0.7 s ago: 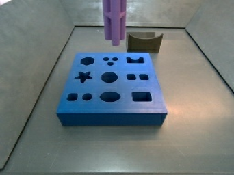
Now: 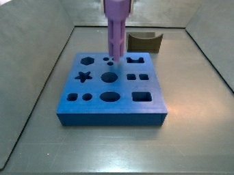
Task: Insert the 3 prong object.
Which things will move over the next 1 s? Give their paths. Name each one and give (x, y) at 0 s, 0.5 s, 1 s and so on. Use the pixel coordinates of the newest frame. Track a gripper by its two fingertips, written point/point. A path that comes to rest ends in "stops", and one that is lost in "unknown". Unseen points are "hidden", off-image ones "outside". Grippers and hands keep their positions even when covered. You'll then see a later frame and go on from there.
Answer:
purple three-prong peg: (117, 25) (112, 31) (109, 39)
robot gripper: (103, 13)/(132, 13) (99, 21)/(126, 21) (97, 29)/(122, 30)

